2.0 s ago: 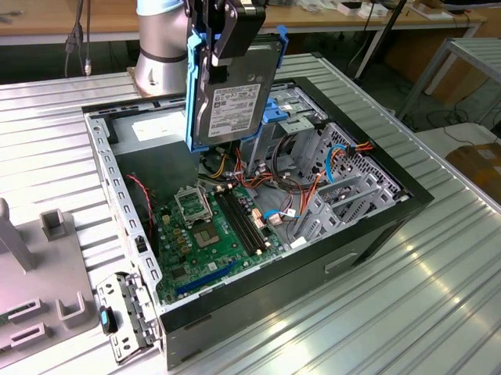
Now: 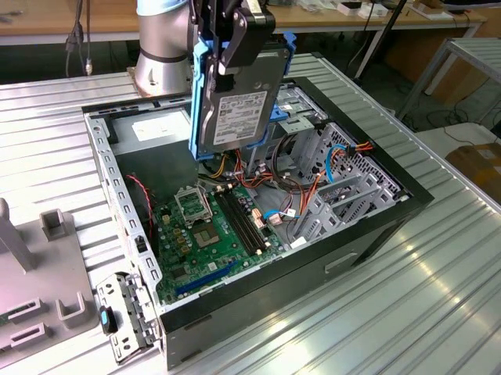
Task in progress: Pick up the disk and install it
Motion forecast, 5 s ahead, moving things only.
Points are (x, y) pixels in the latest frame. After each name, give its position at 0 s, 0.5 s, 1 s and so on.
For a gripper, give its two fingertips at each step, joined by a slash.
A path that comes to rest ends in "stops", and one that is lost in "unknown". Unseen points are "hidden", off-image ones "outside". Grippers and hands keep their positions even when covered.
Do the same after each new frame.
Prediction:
hard disk in blue caddy: (240, 99) (250, 104) (268, 104) (290, 105) (297, 114) (309, 116) (319, 118) (325, 124) (335, 129) (346, 133) (352, 135)
gripper: (215, 75)/(225, 90) (222, 83)/(233, 98) (242, 80)/(253, 95) (270, 79)/(282, 93) (280, 90)/(292, 105) (294, 90)/(306, 104) (302, 92)/(315, 106) (310, 100)/(323, 115) (328, 107)/(341, 122) (337, 109)/(351, 123) (346, 111)/(360, 126)

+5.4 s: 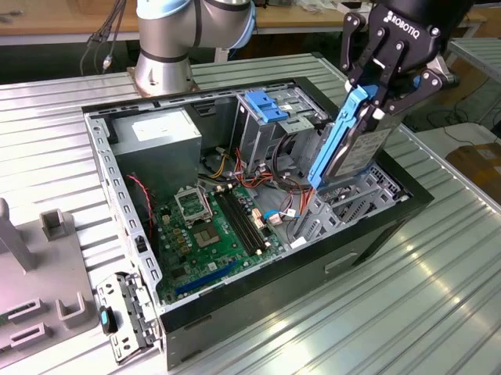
hard disk in blue caddy: (358, 136) (359, 136) (361, 137) (359, 137) (358, 138) (367, 141) (372, 144) (373, 145) (369, 150) stops
gripper: (352, 112)/(366, 126) (355, 113)/(369, 127) (355, 113)/(369, 127) (355, 113)/(369, 127) (351, 114)/(365, 128) (357, 120)/(372, 135) (366, 120)/(381, 134) (367, 122)/(382, 136) (364, 126)/(379, 140) (362, 130)/(376, 144) (361, 132)/(375, 145)

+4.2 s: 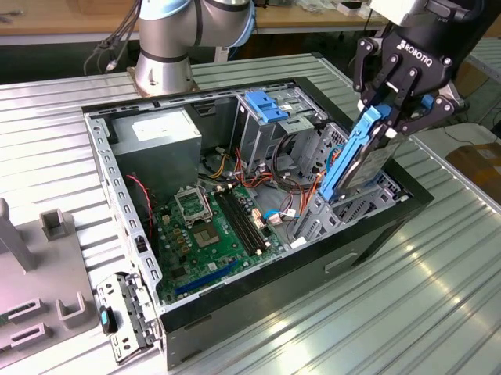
hard disk in blue caddy: (368, 152) (367, 152) (367, 153) (366, 154) (366, 155) (366, 155) (366, 155) (366, 155) (366, 155) (358, 168) (336, 200)

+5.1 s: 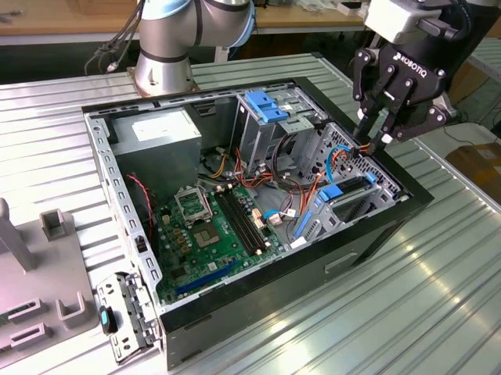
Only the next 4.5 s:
gripper: (361, 133)/(377, 149) (374, 148)/(375, 149) (375, 156)/(376, 157) (379, 158)/(379, 158) (379, 157)/(380, 158) (379, 157)/(380, 158) (380, 157)/(381, 158) (380, 156)/(381, 157) (381, 156)/(382, 157) (388, 148)/(389, 149)

